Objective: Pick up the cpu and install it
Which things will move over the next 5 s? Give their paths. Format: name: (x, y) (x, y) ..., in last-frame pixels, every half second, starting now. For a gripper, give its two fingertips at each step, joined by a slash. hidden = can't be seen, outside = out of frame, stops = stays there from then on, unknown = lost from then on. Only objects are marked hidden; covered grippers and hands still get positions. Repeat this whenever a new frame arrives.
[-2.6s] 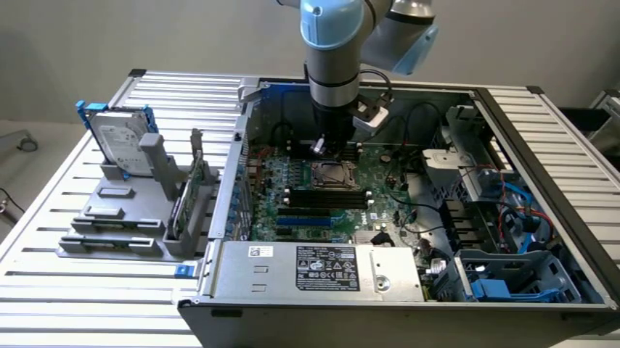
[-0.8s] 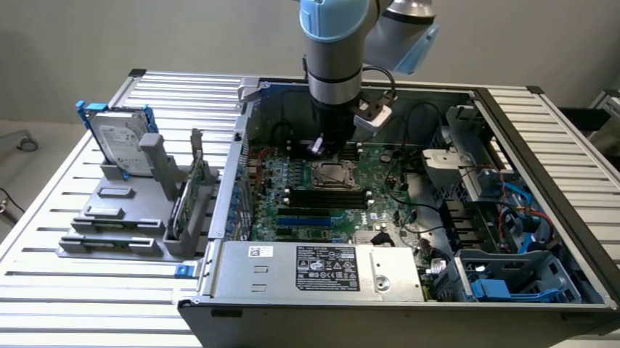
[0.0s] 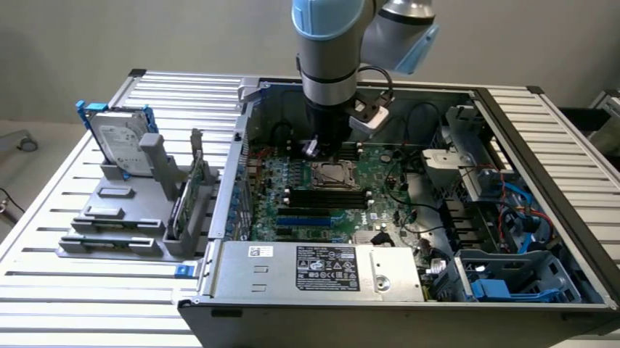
gripper: (333, 162)/(333, 162) (330, 163)/(330, 163) (329, 164)/(329, 164) (329, 165)/(330, 165) (328, 167)/(329, 167) (325, 169)/(325, 169) (321, 171)/(321, 171) (320, 173)/(320, 173) (318, 176)/(319, 175) stops

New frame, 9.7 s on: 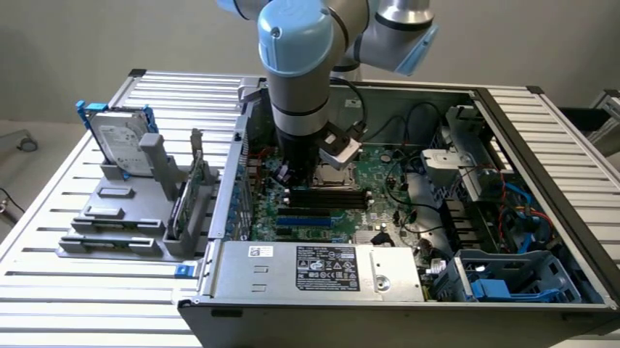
metal CPU socket lever: (312, 175) (312, 173) (311, 167) (311, 164) (311, 162) (313, 164) (313, 166) (313, 168) stops
gripper: (307, 184)/(308, 183) (307, 180)/(308, 180) (307, 171)/(308, 171) (308, 162)/(308, 162) (310, 162)/(310, 162) (317, 166)/(317, 166) (317, 171)/(317, 171) (317, 175)/(317, 174) (316, 177)/(316, 177) stops

